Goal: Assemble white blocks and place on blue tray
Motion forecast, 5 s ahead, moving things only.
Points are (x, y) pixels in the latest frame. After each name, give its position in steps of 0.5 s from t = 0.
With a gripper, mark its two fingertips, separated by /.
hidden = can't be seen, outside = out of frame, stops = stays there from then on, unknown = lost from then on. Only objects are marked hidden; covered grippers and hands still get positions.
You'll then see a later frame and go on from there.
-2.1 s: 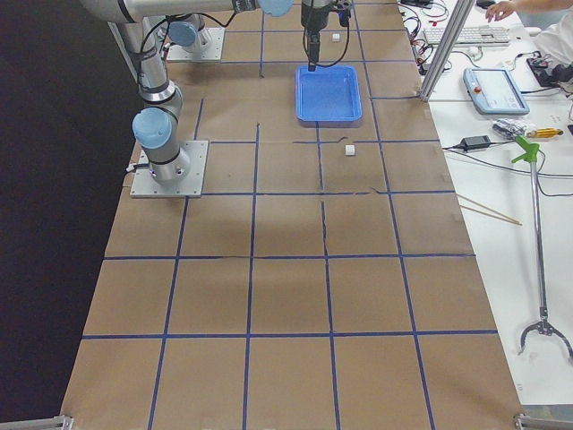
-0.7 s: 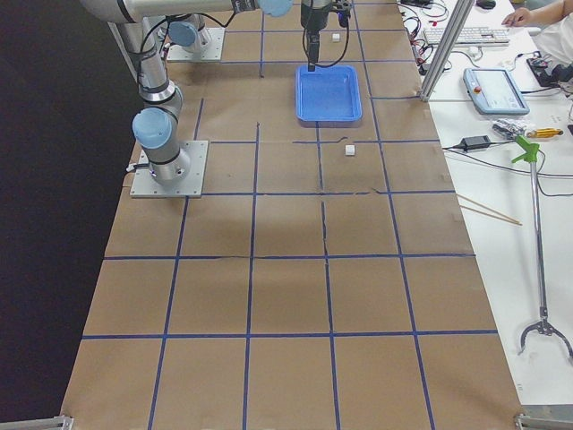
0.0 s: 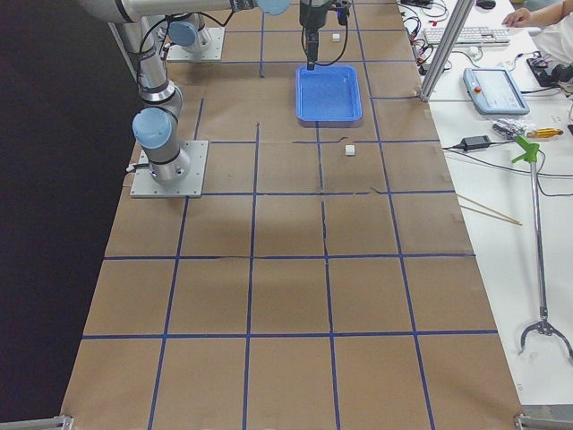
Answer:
white block: (336, 38) (336, 38) (336, 38) hidden hidden hidden hidden hidden (336, 38) (336, 42) (331, 58)
robot's left gripper: outside outside outside outside/(325, 10) (341, 23)/(341, 34) (339, 32)/(338, 43) (336, 35)/(335, 44) (336, 35)/(335, 40) (338, 34)/(337, 38) (335, 47)/(331, 51) (329, 63)/(322, 65)
robot's right gripper: (310, 53)/(311, 70) (310, 53)/(311, 70) (307, 49)/(315, 67) (303, 57)/(324, 70) (314, 71)/(342, 77) (341, 83)/(370, 84) (347, 99)/(375, 99) (341, 119)/(366, 119) (342, 138)/(366, 138) (344, 148)/(366, 147) (340, 150)/(362, 150)

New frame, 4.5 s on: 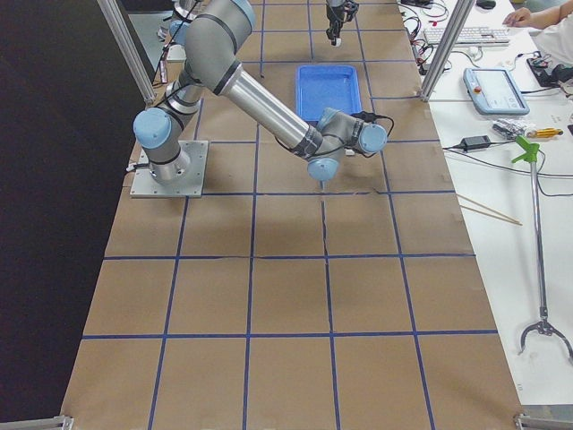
white block: (337, 41) (331, 57) (325, 73) (321, 86) (321, 90) hidden hidden hidden hidden hidden hidden
robot's left gripper: (335, 46)/(331, 50) (329, 62)/(323, 65) (327, 74)/(319, 75) (324, 87)/(317, 87) (324, 90)/(316, 91) (331, 82)/(312, 84) (329, 48)/(308, 51) (312, 6)/(290, 8) outside outside outside
robot's right gripper: (344, 147)/(366, 147) (340, 150)/(362, 150) (339, 150)/(359, 150) (345, 150)/(355, 150) (348, 150)/(356, 150) (354, 145)/(363, 145) (354, 135)/(363, 134) (350, 118)/(359, 117) (344, 99)/(353, 99) (336, 93)/(344, 93) (324, 94)/(332, 94)

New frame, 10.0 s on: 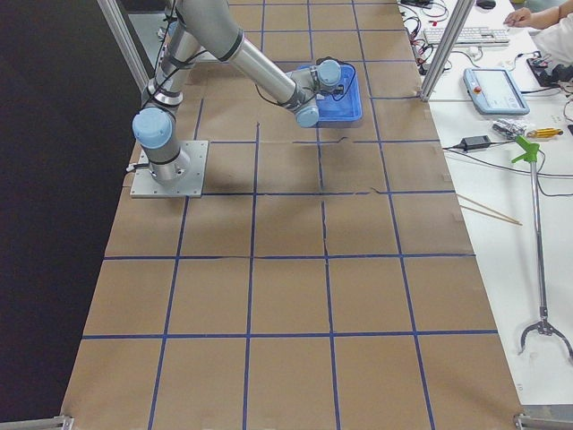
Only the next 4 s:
robot's right gripper: (314, 93)/(333, 94) (319, 87)/(339, 93) (320, 88)/(337, 102) (317, 82)/(323, 100) (311, 56)/(312, 75) (303, 53)/(301, 72) (304, 57)/(300, 74) stops

